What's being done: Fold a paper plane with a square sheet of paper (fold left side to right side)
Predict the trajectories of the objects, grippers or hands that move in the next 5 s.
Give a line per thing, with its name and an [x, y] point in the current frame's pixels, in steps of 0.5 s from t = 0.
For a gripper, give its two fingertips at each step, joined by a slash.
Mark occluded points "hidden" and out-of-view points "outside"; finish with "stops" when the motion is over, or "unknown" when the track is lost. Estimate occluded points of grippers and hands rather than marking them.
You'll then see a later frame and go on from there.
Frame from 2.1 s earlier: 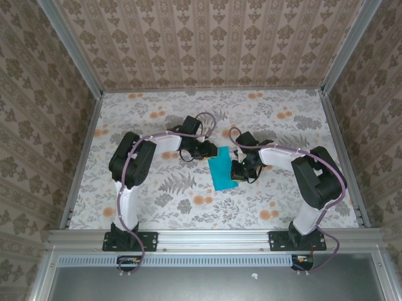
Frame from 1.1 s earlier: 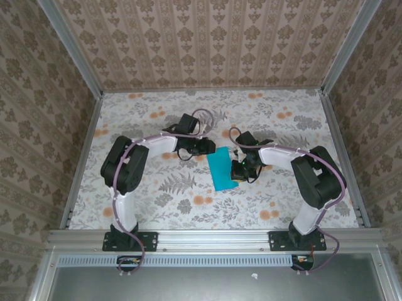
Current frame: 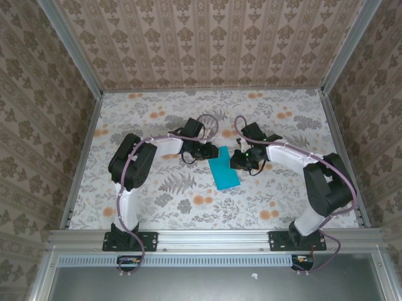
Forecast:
robot's left gripper: [214, 157]/[217, 157] [214, 158]/[217, 157] [213, 156]/[217, 156] [216, 160]/[218, 160] [213, 160]/[215, 159] [211, 157]/[213, 156] [210, 154]/[212, 153] [206, 152]/[208, 152] [213, 163]/[215, 163] [214, 166]/[216, 165] [209, 155]/[212, 155]
robot's right gripper: [232, 168]/[235, 168] [221, 164]/[224, 164] [224, 165]/[225, 165] stops

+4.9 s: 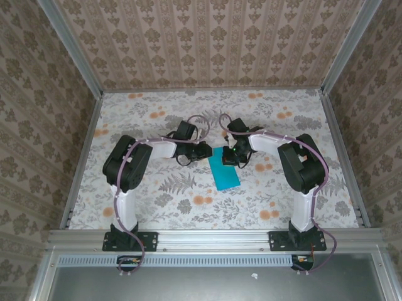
robot's left gripper: [210, 156]/[212, 155] [206, 152]/[209, 151] [215, 157]/[219, 156] [214, 155]/[217, 155] [214, 155]/[218, 155] [214, 155]/[218, 155] [205, 149]/[214, 149] [217, 177]/[229, 188] [222, 174]/[234, 187] [225, 177]/[227, 179] [227, 177]/[227, 177]
robot's right gripper: [226, 165]/[226, 165] [226, 165]/[226, 165] [225, 165]/[225, 165] [229, 155]/[235, 157] [230, 167]/[237, 171] [227, 171]/[233, 175] [228, 169]/[228, 169] [228, 167]/[228, 167] [226, 167]/[226, 167] [227, 167]/[227, 167] [225, 163]/[228, 165]

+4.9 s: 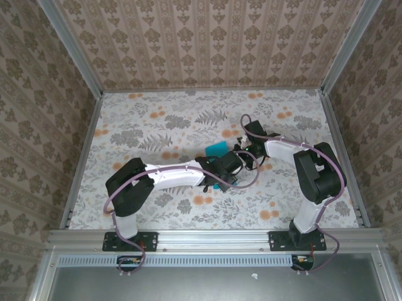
robot's left gripper: [226, 177]/[226, 177] [221, 174]/[221, 174] [222, 170]/[222, 170] [224, 169]/[224, 169] [219, 171]/[219, 171] [215, 171]/[215, 171] [214, 169]/[214, 169] [214, 171]/[214, 171] stops
robot's right gripper: [226, 165]/[227, 166] [236, 139]/[246, 145] [244, 168]/[246, 168] [234, 176]/[235, 176] [230, 179]/[230, 179] stops

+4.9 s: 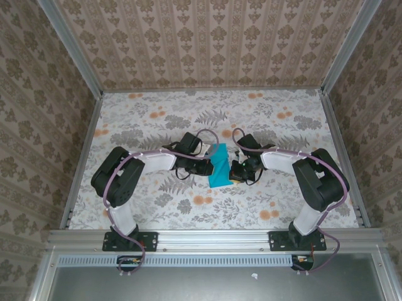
robot's left gripper: [211, 172]/[212, 172] [211, 174]/[211, 174] [211, 173]/[212, 173] [211, 172]/[212, 172] [213, 169]/[213, 169] [214, 170]/[214, 171] [214, 171]/[214, 172] [215, 172]/[216, 172] [216, 169]/[217, 170] [214, 167]/[220, 169] [213, 164]/[221, 168]
robot's right gripper: [231, 181]/[231, 181] [230, 181]/[231, 181] [230, 181]/[231, 181] [230, 181]/[230, 181] [230, 180]/[230, 180] [230, 180]/[230, 180] [229, 180]/[230, 180] [228, 175]/[231, 176] [223, 169]/[228, 173] stops

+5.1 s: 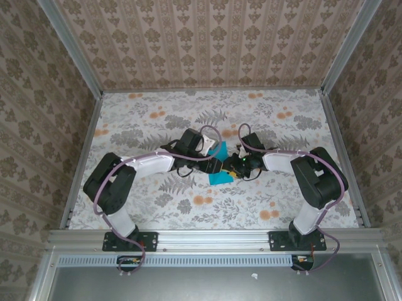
robot's left gripper: [213, 165]/[221, 168] [217, 168]/[217, 168] [214, 168]/[214, 168] [212, 168]/[212, 168] stops
robot's right gripper: [223, 170]/[228, 173] [223, 170]/[228, 173] [223, 171]/[228, 174] [223, 171]/[229, 174] [223, 171]/[229, 174] [223, 171]/[229, 175] [223, 171]/[229, 175] [223, 171]/[229, 174] [224, 164]/[226, 165] [217, 162]/[218, 162] [218, 163]/[218, 164]

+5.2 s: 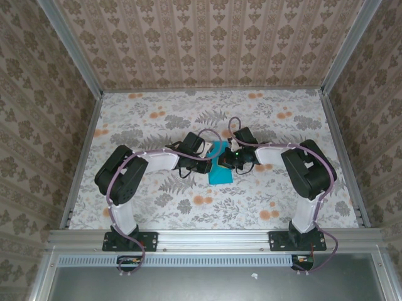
robot's left gripper: [209, 168]/[209, 168] [208, 167]/[210, 168] [209, 163]/[211, 164] [218, 179]/[220, 179] [215, 180]/[217, 180] [213, 180]/[215, 181] [210, 181]/[211, 181] stops
robot's right gripper: [218, 164]/[218, 164] [219, 165]/[219, 165] [219, 165]/[219, 165] [219, 165]/[219, 166] [219, 165]/[219, 166] [219, 166]/[219, 166] [219, 166]/[219, 166] [220, 165]/[221, 165] [220, 172]/[220, 172] [216, 174]/[216, 174] [217, 176]/[218, 176]

